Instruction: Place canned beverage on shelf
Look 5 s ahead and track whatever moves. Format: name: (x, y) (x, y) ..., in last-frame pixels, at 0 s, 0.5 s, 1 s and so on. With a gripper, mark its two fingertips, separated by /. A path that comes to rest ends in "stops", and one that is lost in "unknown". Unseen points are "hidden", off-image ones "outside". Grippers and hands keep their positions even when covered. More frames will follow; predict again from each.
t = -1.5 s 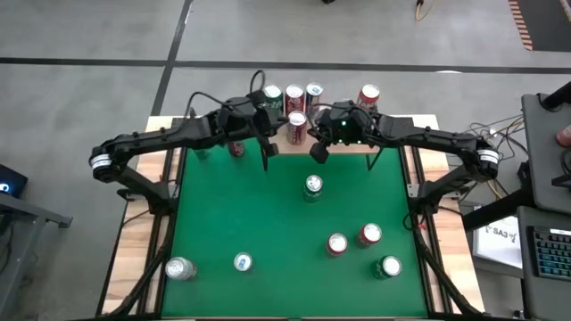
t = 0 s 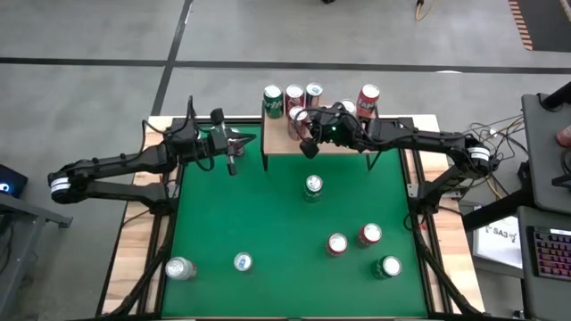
robot's left gripper: (256, 136)/(256, 136) (256, 136)/(256, 136) (256, 136)/(256, 136) (256, 135)/(256, 135) (256, 136)/(256, 136) (256, 136)/(256, 136) (256, 135)/(256, 135) (256, 136)/(256, 136) (256, 138)/(256, 138) (260, 155)/(260, 155) (261, 169)/(261, 169)
robot's right gripper: (306, 124)/(306, 124) (304, 127)/(304, 127) (300, 127)/(300, 127) (296, 129)/(296, 129) (297, 126)/(297, 126) (298, 128)/(298, 128) (298, 128)/(298, 128) (302, 141)/(302, 141) (315, 153)/(315, 153) (321, 171)/(321, 170) (332, 189)/(332, 189)

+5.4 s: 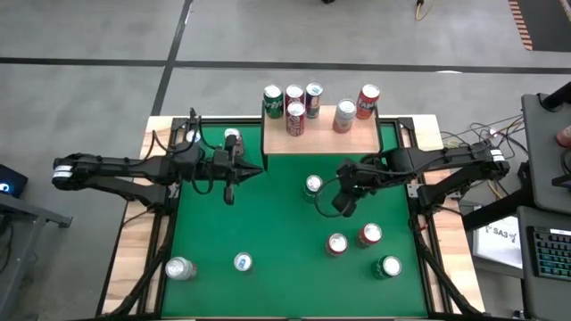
red cola can: (368, 235) (368, 235) (368, 235) (368, 235) (368, 235) (368, 235) (368, 235) (368, 235) (369, 233) hidden (339, 166)
robot's right gripper: (340, 193)/(340, 193) (366, 217)/(366, 217) (377, 231)/(377, 231) (374, 231)/(374, 231) (369, 232)/(378, 228) (363, 239)/(380, 229) (365, 238)/(382, 228) (363, 241)/(380, 231) (364, 237)/(379, 228) (359, 216)/(375, 206) (343, 187)/(357, 176)

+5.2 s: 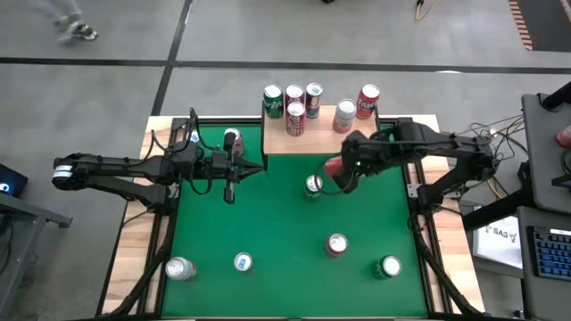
red cola can: (339, 166) (328, 160) (325, 163) (325, 163) (324, 163) (322, 164) (319, 165) (292, 158) (291, 158) (290, 156) (295, 153)
robot's left gripper: (263, 168)/(263, 168) (278, 168)/(278, 169) (305, 156)/(308, 176) (319, 153)/(322, 177) (325, 156)/(327, 176) (322, 158)/(324, 177) (315, 155)/(318, 174) (292, 149)/(297, 169) stops
robot's right gripper: (341, 175)/(354, 163) (331, 168)/(342, 153) (327, 172)/(339, 157) (326, 172)/(337, 157) (325, 174)/(337, 159) (322, 172)/(335, 156) (329, 156)/(341, 136) (322, 173)/(330, 149) (297, 173)/(308, 149) (281, 168)/(293, 144) (283, 161)/(294, 142)

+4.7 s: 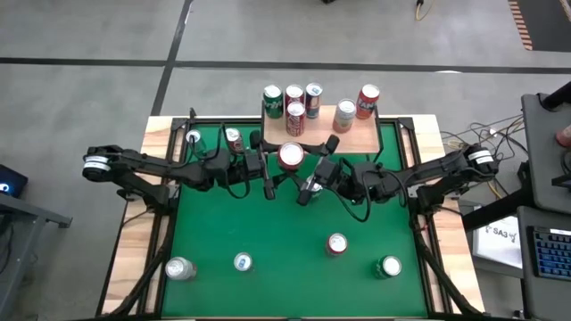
red cola can: (290, 156) (298, 151) (338, 139) (366, 132) stops
robot's left gripper: (292, 147)/(297, 168) (290, 143)/(297, 171) (284, 141)/(292, 167) (276, 134)/(285, 160) (274, 129)/(284, 154) (273, 128)/(284, 153) (273, 127)/(284, 151) (271, 124)/(283, 148) (271, 124)/(283, 148) (269, 126)/(280, 150) (257, 137)/(265, 163)
robot's right gripper: (282, 164)/(293, 144) (290, 155)/(302, 137) (330, 138)/(343, 123) (362, 129)/(377, 122) (359, 132)/(375, 126) (357, 134)/(373, 129) (359, 130)/(375, 126) (358, 131)/(376, 126) (358, 127)/(379, 122) (353, 117)/(375, 109) (328, 146)/(336, 136)

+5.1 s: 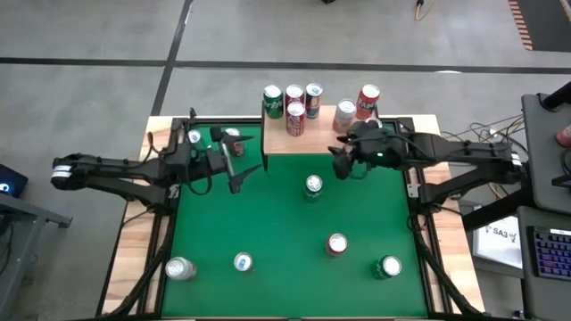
robot's left gripper: (254, 138)/(261, 163) (241, 127)/(253, 152) (240, 126)/(253, 150) (234, 121)/(248, 142) (227, 116)/(243, 137) stops
robot's right gripper: (328, 147)/(336, 139) (356, 155)/(357, 154) (374, 151)/(374, 151) (373, 150)/(373, 150) (374, 145)/(374, 145) (375, 139)/(375, 139) (375, 132)/(375, 132) (371, 135)/(371, 135) (371, 128)/(371, 128) stops

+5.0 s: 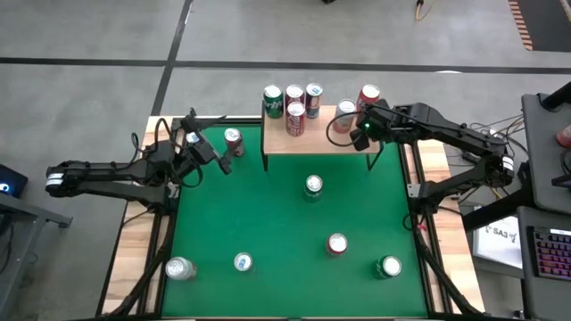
robot's left gripper: (227, 117)/(242, 138) (227, 117)/(242, 138) (227, 117)/(242, 138) (227, 117)/(242, 138) (233, 121)/(246, 143) (244, 126)/(255, 149) (250, 130)/(260, 153) (251, 130)/(261, 153) (254, 144)/(260, 167) (254, 189)/(249, 213) (251, 229)/(245, 254)
robot's right gripper: (372, 127)/(372, 127) (370, 122)/(370, 122) (369, 124)/(369, 124) (367, 125)/(367, 125) (357, 134)/(357, 134) (333, 156)/(333, 156) (319, 164)/(319, 164) (318, 163)/(318, 163) (318, 163)/(318, 163) (317, 164)/(317, 164) (315, 172)/(315, 172)

